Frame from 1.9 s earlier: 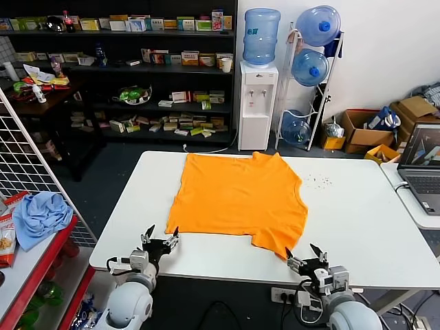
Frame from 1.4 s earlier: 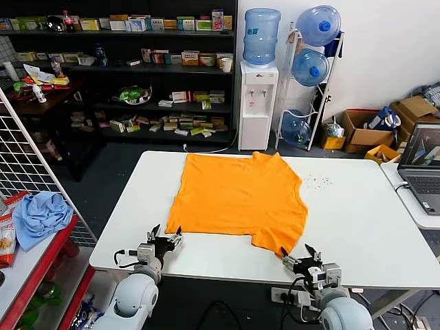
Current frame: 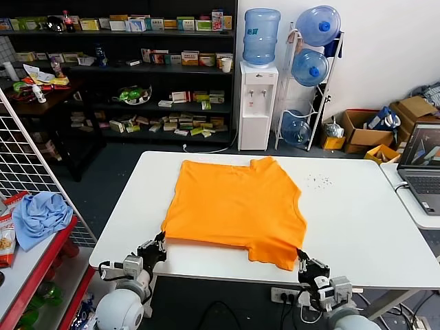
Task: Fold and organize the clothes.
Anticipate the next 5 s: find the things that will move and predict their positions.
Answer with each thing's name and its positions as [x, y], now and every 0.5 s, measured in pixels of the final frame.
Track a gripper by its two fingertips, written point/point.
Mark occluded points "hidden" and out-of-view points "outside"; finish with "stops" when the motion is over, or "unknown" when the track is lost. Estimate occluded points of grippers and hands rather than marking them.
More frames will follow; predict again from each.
orange T-shirt: [238, 208] [241, 219] [240, 206] [239, 204] [239, 204] [239, 204] [240, 207] [241, 209] [242, 216] [243, 224] [243, 225]
robot's left gripper: [162, 231]/[164, 231] [165, 239]/[166, 239] [167, 222]/[169, 222] [172, 212]/[173, 212] [171, 212]/[177, 213] [162, 217]/[182, 222] [162, 221]/[178, 224] [169, 229]/[171, 230] [164, 235]/[165, 235] [164, 252]/[168, 253] [158, 234]/[177, 240]
robot's right gripper: [302, 254]/[300, 255] [308, 255]/[306, 255] [309, 225]/[307, 226] [304, 210]/[302, 211] [310, 211]/[299, 214] [323, 225]/[299, 231] [312, 234]/[300, 237] [311, 243]/[309, 244] [316, 251]/[314, 252] [324, 255]/[315, 258] [334, 229]/[310, 233]

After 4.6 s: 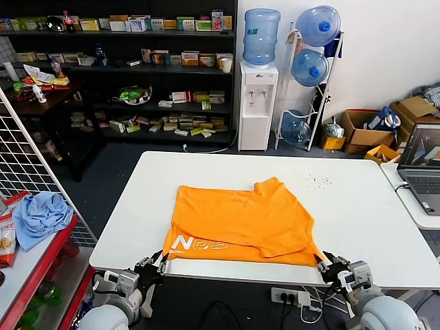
orange T-shirt: [243, 225] [243, 225] [243, 225] [242, 225] [239, 223] [236, 221] [233, 220] [232, 225] [234, 233] stops
robot's left gripper: [162, 251]/[169, 254] [158, 226]/[180, 232] [169, 191]/[191, 195] [175, 182]/[196, 184] [175, 189]/[195, 191] [178, 190]/[187, 191] [175, 188]/[176, 189] [169, 196]/[171, 196] [173, 222]/[174, 223] [164, 224]/[177, 227] [155, 228]/[179, 230]
robot's right gripper: [327, 252]/[315, 256] [333, 222]/[308, 226] [318, 191]/[296, 192] [300, 183]/[281, 183] [287, 189]/[274, 188] [281, 190]/[278, 190] [284, 184]/[282, 184] [292, 201]/[290, 201] [298, 229]/[296, 229] [302, 231]/[289, 235] [307, 233]/[284, 239]

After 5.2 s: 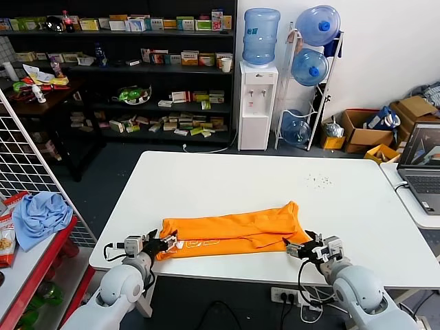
orange T-shirt: [234, 234] [234, 234] [218, 231] [197, 227] [202, 227] [207, 227] [211, 227] [215, 227] stops
robot's left gripper: [156, 231]/[177, 231] [165, 234]/[173, 234] [159, 227]/[161, 227] [118, 208]/[120, 208] [148, 205]/[150, 205] [196, 216]/[198, 217] [227, 215]/[229, 215] [232, 212]/[241, 212] [211, 205]/[233, 203] [174, 212]/[196, 211] [175, 222]/[195, 222]
robot's right gripper: [307, 233]/[283, 240] [303, 233]/[280, 240] [304, 231]/[280, 239] [311, 219]/[287, 227] [323, 211]/[296, 220] [331, 218]/[303, 226] [329, 222]/[301, 230] [323, 224]/[296, 232] [320, 221]/[293, 229] [320, 221]/[294, 229] [325, 224]/[298, 232]

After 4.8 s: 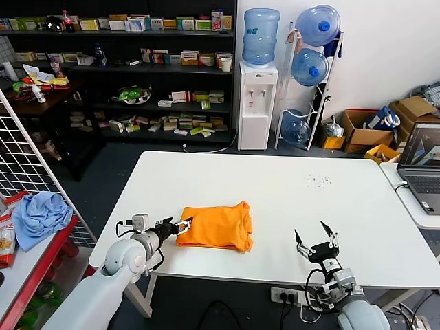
orange T-shirt: [216, 227] [216, 227] [219, 228] [201, 228] [137, 217] [89, 209] [104, 209] [135, 212] [166, 214] [194, 218] [211, 220]
robot's left gripper: [172, 218]/[193, 218] [179, 224]/[199, 224] [189, 227]/[197, 227] [177, 224]/[179, 224] [117, 210]/[119, 210] [62, 189]/[65, 190] [82, 189]/[84, 189] [134, 194]/[136, 194] [190, 210]/[192, 211] [237, 209]/[244, 211] [235, 197]/[256, 196]
robot's right gripper: [323, 223]/[297, 231] [326, 224]/[300, 232] [326, 222]/[299, 230] [320, 218]/[294, 226] [309, 211]/[284, 220] [302, 208]/[277, 217] [304, 211]/[279, 220] [311, 215]/[286, 224] [322, 219]/[296, 226] [326, 220]/[299, 227] [323, 218]/[297, 225]

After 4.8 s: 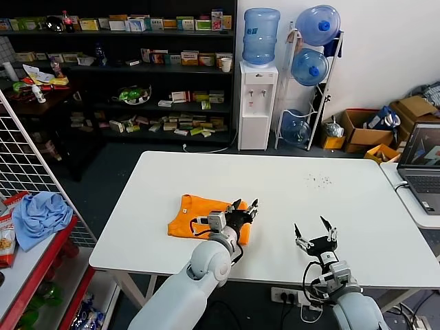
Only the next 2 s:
robot's left gripper: [242, 202]/[258, 202] [204, 196]/[227, 197] [160, 205]/[185, 210] [145, 207]/[171, 213] [141, 206]/[168, 212]
robot's right gripper: [323, 219]/[297, 226] [324, 213]/[297, 219] [333, 215]/[306, 219] [342, 216]/[315, 219] [345, 216]/[317, 218]

